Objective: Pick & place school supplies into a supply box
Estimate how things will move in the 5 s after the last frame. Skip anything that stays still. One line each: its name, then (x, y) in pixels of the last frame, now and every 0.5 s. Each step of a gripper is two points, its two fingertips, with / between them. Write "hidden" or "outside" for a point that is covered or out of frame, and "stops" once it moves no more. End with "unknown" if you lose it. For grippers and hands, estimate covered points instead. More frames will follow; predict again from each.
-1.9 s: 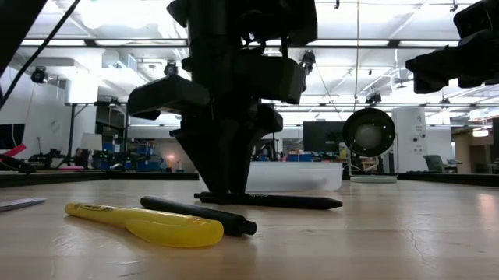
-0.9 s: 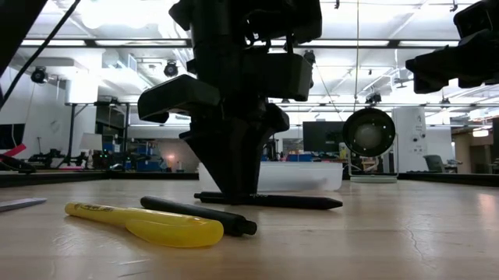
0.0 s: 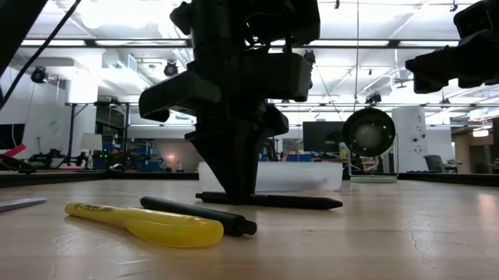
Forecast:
black pen: (269, 201) (270, 201) (281, 196) (295, 179) (305, 156) (298, 137) (281, 123) hidden hidden hidden hidden
robot's left gripper: (245, 206)/(241, 207) (243, 206)/(242, 207) (253, 200)/(251, 200) (267, 189)/(266, 190) (282, 156)/(281, 157) (282, 139)/(282, 140) (267, 118)/(267, 119) (257, 130)/(257, 131) (251, 137)/(251, 140) (251, 136)/(251, 141) (258, 127)/(257, 134)

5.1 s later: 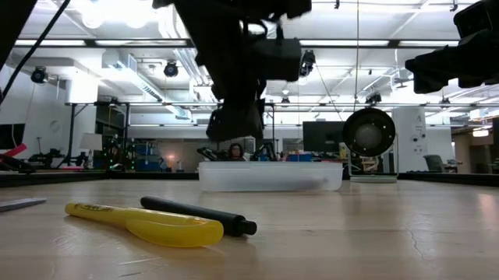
black marker: (199, 215) (199, 215) (199, 215) (199, 215) (199, 215) (199, 215) (199, 215) (199, 215) (201, 216) (207, 217) (212, 217)
robot's left gripper: (261, 127)/(261, 133) (263, 143)/(258, 148) (249, 155)/(239, 158) (192, 161)/(175, 162) (176, 162)/(156, 162) (177, 176)/(158, 178) (180, 185)/(162, 186) (176, 202)/(159, 205) (175, 215)/(157, 218) (174, 217)/(160, 220) (171, 218)/(168, 219)

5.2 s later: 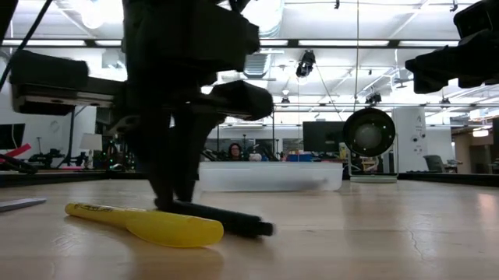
black marker: (214, 218) (272, 189) (288, 152) (292, 130) (283, 117) (270, 131) (270, 131) hidden hidden hidden hidden
robot's left gripper: (186, 209)/(183, 210) (237, 184)/(235, 185) (259, 153)/(258, 154) (265, 132)/(265, 133) (263, 119)/(262, 120) (252, 132)/(252, 133) (252, 131)/(252, 133) (250, 132)/(250, 136) (252, 129)/(251, 133) (245, 123)/(242, 127) (206, 127)/(183, 136)

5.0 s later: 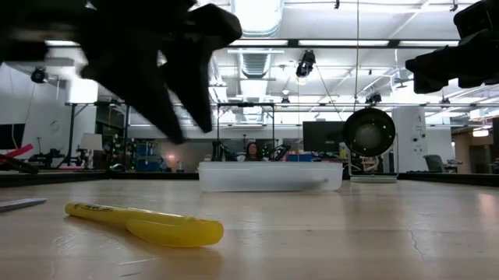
yellow highlighter: (147, 223) (147, 223) (147, 223) (147, 223) (147, 223) (147, 224) (147, 224) (147, 224) (147, 224) (147, 224) (161, 219)
robot's left gripper: (206, 127)/(183, 136) (140, 144)/(97, 145) (119, 160)/(73, 161) (112, 161)/(65, 162) (98, 163)/(47, 163) (90, 167)/(39, 168) (87, 196)/(33, 202) (107, 189)/(59, 194) (115, 210)/(71, 218) (104, 218)/(60, 225) (90, 221)/(85, 221)

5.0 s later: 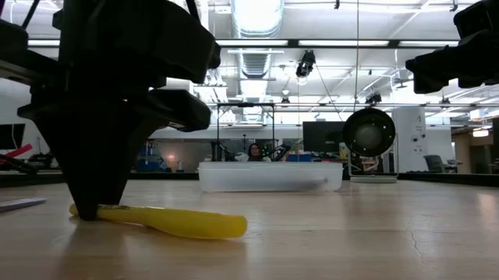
yellow highlighter: (161, 219) (218, 180) (242, 155) (266, 130) (266, 132) (261, 171) (260, 187) stops
robot's left gripper: (90, 221)/(85, 221) (145, 184)/(143, 184) (214, 162)/(213, 162) (248, 127)/(248, 127) (239, 137)/(239, 137) (239, 137)/(239, 140) (235, 131)/(234, 140) (187, 126)/(175, 131) (81, 132)/(37, 127) outside outside

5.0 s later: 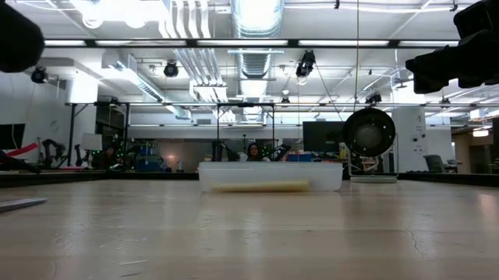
purple-handled scissors: (17, 205) (17, 205) (17, 205) hidden (27, 199) (83, 165) (170, 130) (232, 120) (264, 120) (272, 122) (272, 124)
robot's left gripper: outside outside outside outside outside (25, 171)/(25, 171) (181, 121)/(181, 121) (249, 120)/(249, 120) (283, 120)/(283, 120) (305, 110)/(305, 110) (308, 101)/(308, 101)

